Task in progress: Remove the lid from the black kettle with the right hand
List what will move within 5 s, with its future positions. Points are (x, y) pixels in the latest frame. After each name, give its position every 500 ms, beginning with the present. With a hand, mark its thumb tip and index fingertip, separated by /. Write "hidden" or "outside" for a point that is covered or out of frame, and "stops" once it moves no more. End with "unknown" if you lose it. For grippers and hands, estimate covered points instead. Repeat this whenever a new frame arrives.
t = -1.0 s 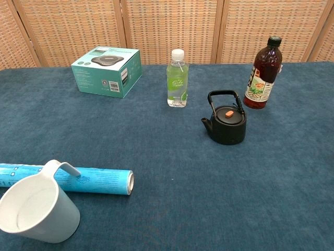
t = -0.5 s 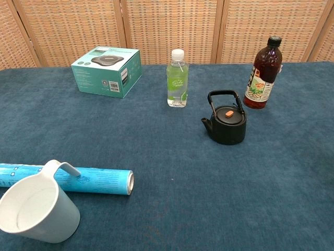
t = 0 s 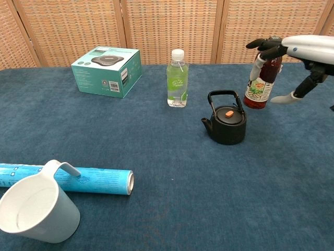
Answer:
black kettle lid with orange knob: (230, 116) (230, 116) (230, 116) (230, 116) (230, 116) (229, 116) (230, 113) (269, 117) (279, 144) (281, 156) (281, 156)
five-fingered robot hand: (271, 100)/(253, 79) (241, 109)/(228, 97) (234, 112)/(225, 104) (231, 116)/(223, 109) (233, 118)/(225, 111) (233, 116)/(226, 112) (233, 112)/(228, 107) (275, 118)/(267, 111) (289, 147)/(272, 132) (313, 142)/(281, 116) (333, 112)/(299, 86)

